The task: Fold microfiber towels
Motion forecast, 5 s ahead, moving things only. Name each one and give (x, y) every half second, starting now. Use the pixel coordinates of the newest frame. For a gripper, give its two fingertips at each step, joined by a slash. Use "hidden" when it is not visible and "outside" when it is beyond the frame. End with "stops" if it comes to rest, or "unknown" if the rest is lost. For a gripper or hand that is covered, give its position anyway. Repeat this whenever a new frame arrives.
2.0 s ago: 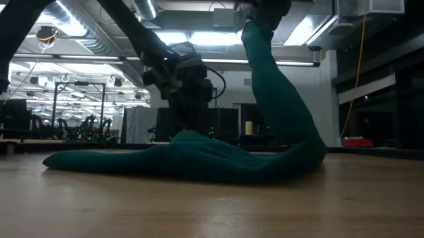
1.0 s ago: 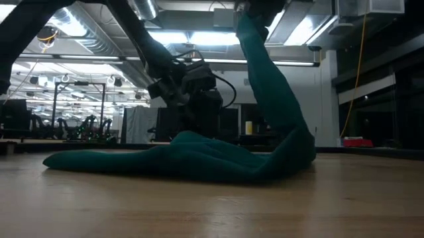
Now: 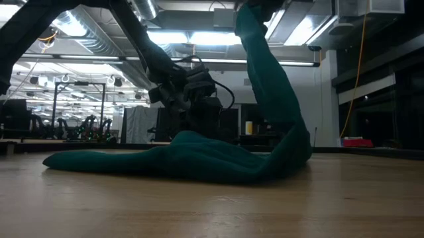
green microfiber towel: (219, 140) (219, 139) (220, 131) (221, 121) (213, 106) (219, 93) (215, 76) (216, 74) (214, 81) (210, 90) (210, 88)
robot's left gripper: (211, 156)/(215, 144) (213, 151)/(213, 148) (243, 117)/(243, 117) (235, 83)/(235, 83) (201, 43)/(201, 43) (169, 18)/(169, 18) (150, 19)/(150, 19) (149, 18)/(149, 18) (154, 22)/(154, 22) (155, 32)/(155, 32) (145, 29)/(145, 29)
robot's right gripper: (251, 9)/(251, 9) (251, 8)/(251, 8) (248, 10)/(248, 10) (243, 15)/(243, 15) (256, 8)/(256, 8) (264, 5)/(264, 5) outside outside outside (265, 7)/(265, 7) outside

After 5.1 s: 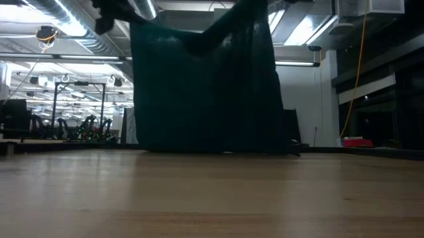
green microfiber towel: (211, 87) (201, 96) (206, 100) (217, 98) (227, 94) (234, 98) (228, 105) (227, 112) (238, 125) (238, 129) (246, 143)
robot's left gripper: (140, 24)/(140, 24) (115, 19)/(115, 19) (107, 50)/(107, 50) (103, 36)/(103, 36) (86, 24)/(86, 24) (93, 34)/(93, 34) (100, 49)/(100, 49) (117, 71)/(118, 71) (131, 79)/(131, 79) (136, 90)/(136, 90) (154, 104)/(155, 103)
robot's right gripper: outside (276, 3)/(276, 3) outside outside outside outside (311, 27)/(311, 27) (317, 35)/(317, 35) (323, 58)/(323, 58) (327, 73)/(327, 73) (329, 84)/(333, 87)

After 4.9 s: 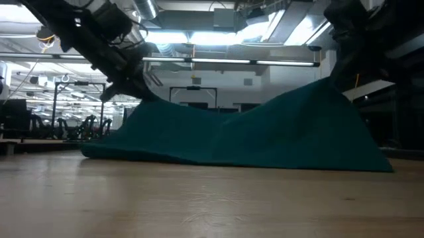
green microfiber towel: (248, 137) (242, 159) stops
robot's left gripper: (153, 101)/(153, 101) (152, 102)/(157, 96) (128, 103)/(134, 93) (116, 120)/(125, 110) (149, 117)/(158, 105) (168, 111)/(175, 97) (169, 108)/(175, 95) (172, 103)/(178, 90) stops
robot's right gripper: (331, 82)/(332, 84) (325, 76)/(338, 90) (330, 62)/(344, 81) (311, 66)/(323, 82) (297, 67)/(308, 83) (316, 84)/(330, 98) (325, 75)/(341, 90) (299, 68)/(312, 83) (292, 71)/(303, 85) (283, 66)/(294, 80) (254, 84)/(264, 97)

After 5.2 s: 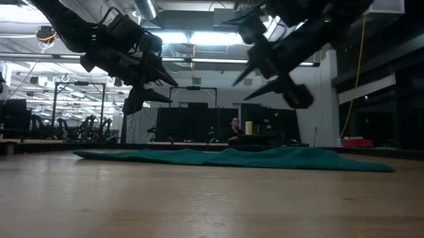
robot's left gripper: (171, 102)/(177, 88) (170, 102)/(175, 88) (171, 102)/(175, 88) (169, 103)/(175, 89) (169, 103)/(174, 89) (166, 105)/(172, 91) (163, 110)/(169, 97) stops
robot's right gripper: (235, 87)/(245, 100) (275, 104)/(291, 114) (328, 131)/(345, 137) (330, 148)/(349, 155) (319, 147)/(332, 153) (317, 153)/(333, 162) (316, 154)/(318, 156) (313, 152)/(313, 152) (323, 150)/(328, 153) (328, 140)/(357, 158) (348, 144)/(375, 156)

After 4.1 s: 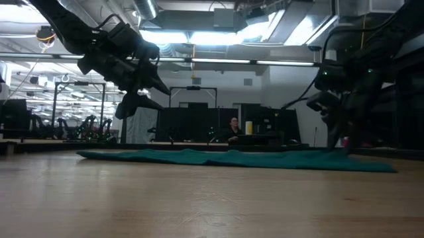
green microfiber towel: (245, 160) (245, 160) (244, 160) (242, 159) (275, 152) (308, 145) (347, 124) (365, 104) (285, 131) (213, 143) (201, 143)
robot's left gripper: (163, 109)/(170, 96) (163, 108)/(169, 94) (163, 108)/(168, 94) (157, 111)/(162, 96) (155, 112)/(160, 98) (161, 107)/(166, 92) (175, 91)/(178, 75) (187, 69)/(188, 54) (188, 59)/(189, 43) (181, 43)/(181, 27) (176, 39)/(175, 24)
robot's right gripper: (328, 151)/(339, 158) (332, 138)/(362, 155) (349, 148)/(375, 160) (321, 150)/(345, 165) (319, 163)/(320, 164) (339, 136)/(339, 136) (381, 47)/(381, 47) outside (240, 46)/(240, 46) (166, 81)/(167, 84) (159, 60)/(167, 90)

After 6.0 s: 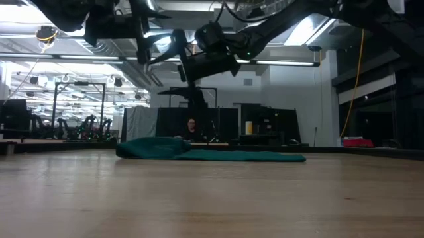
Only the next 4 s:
green microfiber towel: (197, 152) (197, 152) (197, 152) (197, 152) (192, 153) stops
robot's left gripper: (174, 36)/(173, 21) (172, 68)/(174, 54) (189, 91)/(193, 77) (196, 102)/(199, 88) (173, 155)/(181, 143) (179, 107)/(184, 95) (136, 121)/(146, 111) (110, 144)/(122, 135) (107, 148)/(120, 140)
robot's right gripper: (150, 62)/(158, 90) (172, 30)/(176, 57) (177, 24)/(179, 49) (177, 26)/(179, 48) (177, 27)/(179, 48) (177, 25)/(179, 46) (177, 16)/(177, 38) (176, 14)/(176, 37) (175, 11)/(175, 34)

